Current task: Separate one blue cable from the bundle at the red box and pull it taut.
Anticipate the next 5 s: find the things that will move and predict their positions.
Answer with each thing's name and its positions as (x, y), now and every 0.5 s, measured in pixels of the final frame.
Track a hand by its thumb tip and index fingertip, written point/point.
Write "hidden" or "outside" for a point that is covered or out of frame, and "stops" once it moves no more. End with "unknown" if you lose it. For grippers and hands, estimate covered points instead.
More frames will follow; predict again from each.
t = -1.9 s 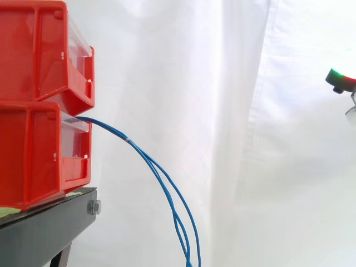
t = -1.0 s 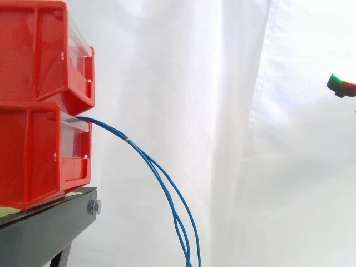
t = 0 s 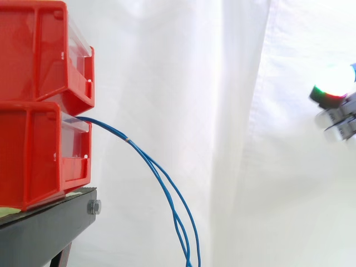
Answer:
five-fingered robot hand: (355, 29)/(333, 77) (319, 49)/(275, 99) (279, 69)/(223, 120) (244, 96)/(184, 146) (219, 131)/(157, 180) (209, 142)/(144, 187) (204, 147)/(135, 188) (198, 145)/(131, 188) (189, 143)/(126, 183) (180, 144)/(125, 176) (177, 146)/(131, 172)

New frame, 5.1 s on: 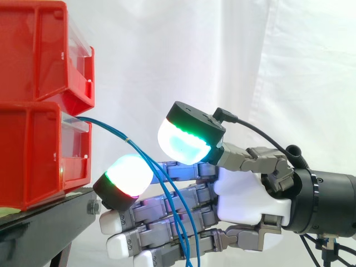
blue cable with tape marker: (155, 170) (161, 168) (165, 165) (159, 168) (155, 169) (154, 170) (153, 171) (152, 171) (155, 169) (156, 168) (162, 163)
blue cable: (159, 166) (162, 165) (167, 162) (162, 165) (159, 166) (159, 167) (157, 168) (154, 170) (156, 169) (159, 166) (164, 162)
blue cable: (154, 172) (161, 170) (166, 167) (159, 170) (156, 171) (155, 172) (153, 172) (151, 172) (155, 170) (157, 169) (163, 166)
five-fingered robot hand: (176, 147)/(132, 171) (175, 144)/(136, 167) (176, 136)/(140, 165) (174, 140)/(140, 167) (169, 141)/(134, 167) (161, 142)/(125, 169) (157, 146)/(120, 168) (155, 154)/(120, 166) (157, 150)/(122, 163) (159, 149)/(126, 161) (165, 147)/(132, 155)

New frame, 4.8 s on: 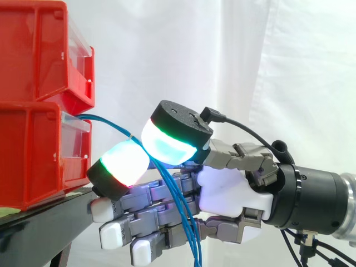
blue cable with tape marker: (159, 166) (167, 159) (172, 155) (170, 156) (168, 156) (166, 155) (165, 158) (165, 160) (164, 162) stops
blue cable: (161, 165) (169, 158) (177, 152) (173, 154) (172, 155) (183, 153) (178, 156) (173, 158) (169, 161) (166, 162) (162, 164)
blue cable: (159, 169) (170, 161) (176, 159) (172, 159) (171, 158) (179, 153) (175, 156) (171, 159) (166, 162) (160, 166) (154, 170)
five-fingered robot hand: (161, 149)/(130, 158) (171, 144)/(135, 151) (175, 130)/(138, 148) (175, 139)/(143, 151) (178, 145)/(147, 152) (187, 139)/(150, 152) (188, 149)/(151, 159) (190, 158)/(151, 166) (190, 166)/(151, 172) (187, 170)/(148, 171) (184, 173)/(145, 170)

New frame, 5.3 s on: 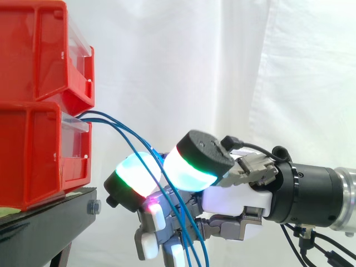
blue cable with tape marker: (161, 161) (163, 158) (165, 157) (165, 157) (164, 158) (164, 158) (165, 157) (166, 156) (170, 156) (184, 152) (200, 152)
blue cable: (151, 172) (148, 175) (148, 176) (147, 176) (147, 176) (147, 176) (147, 176) (146, 176) (145, 176) (141, 177) (136, 179)
five-fingered robot hand: (182, 175)/(143, 170) (168, 126)/(142, 161) (163, 119)/(142, 156) (165, 127)/(143, 160) (167, 133)/(144, 166) (168, 135)/(144, 170) (168, 131)/(143, 163) (165, 138)/(145, 158) (166, 137)/(147, 156) (177, 131)/(159, 150) (213, 144)/(196, 165)

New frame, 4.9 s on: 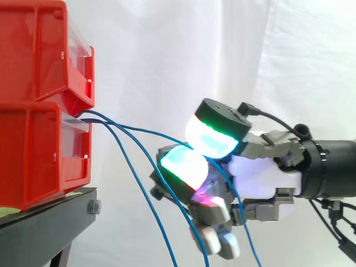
blue cable with tape marker: (197, 151) (214, 155) (231, 160) (231, 150) (221, 129) (216, 121) stops
blue cable: (154, 166) (152, 166) (149, 167) (146, 172) (143, 179) (139, 182) (137, 184) stops
blue cable: (137, 179) (130, 179) (122, 179) stops
five-fingered robot hand: (205, 142)/(188, 162) (243, 152)/(226, 174) (280, 162)/(265, 187) (314, 172)/(300, 196) (344, 182)/(333, 205) (355, 185)/(345, 207) stops

